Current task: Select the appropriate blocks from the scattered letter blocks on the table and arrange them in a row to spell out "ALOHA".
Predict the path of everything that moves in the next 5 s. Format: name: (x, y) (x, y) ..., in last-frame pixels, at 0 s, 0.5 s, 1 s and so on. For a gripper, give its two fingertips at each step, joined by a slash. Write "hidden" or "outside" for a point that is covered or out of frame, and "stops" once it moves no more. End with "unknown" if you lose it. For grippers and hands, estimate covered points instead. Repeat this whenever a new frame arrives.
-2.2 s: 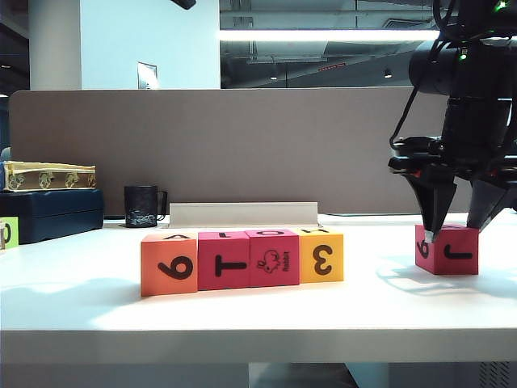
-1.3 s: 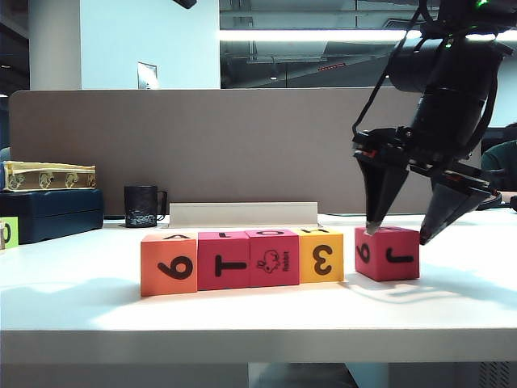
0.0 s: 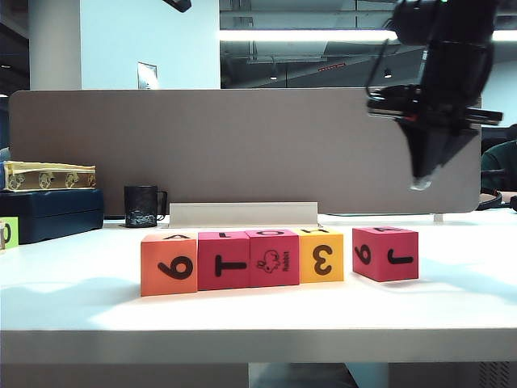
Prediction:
pink letter block with A, J and 9: (385, 253) (385, 253) (384, 253) (376, 253) (367, 254) (362, 254) (362, 254) (360, 253) stops
robot's left gripper: (180, 7)/(182, 5) (187, 1)/outside (187, 1)/outside outside outside outside outside outside outside outside outside
robot's right gripper: (418, 188)/(420, 188) (421, 207)/(423, 207) (417, 232)/(420, 232) (397, 231)/(399, 231) (383, 230)/(384, 230) (413, 238)/(415, 238) (400, 238)/(402, 238) (377, 234)/(379, 235) (372, 232)/(374, 233) (371, 194)/(373, 194) (399, 91)/(401, 92)

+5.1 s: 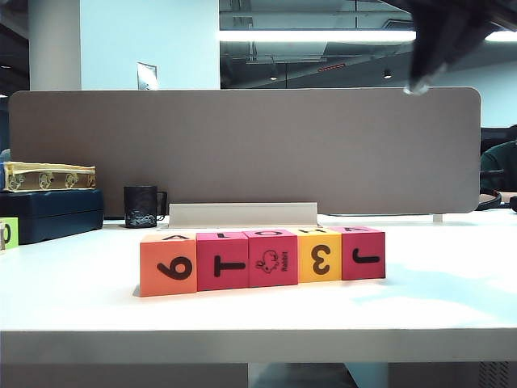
robot's left gripper: (3, 7)/(5, 7) outside outside outside outside outside outside outside stops
robot's right gripper: (414, 93)/(417, 93) (486, 132)/(489, 132) (506, 134)/(509, 135) (515, 143)/outside (515, 143)/outside (515, 143)/outside (515, 143)/outside (515, 143)/outside (515, 143)/outside (500, 115)/(502, 115) outside

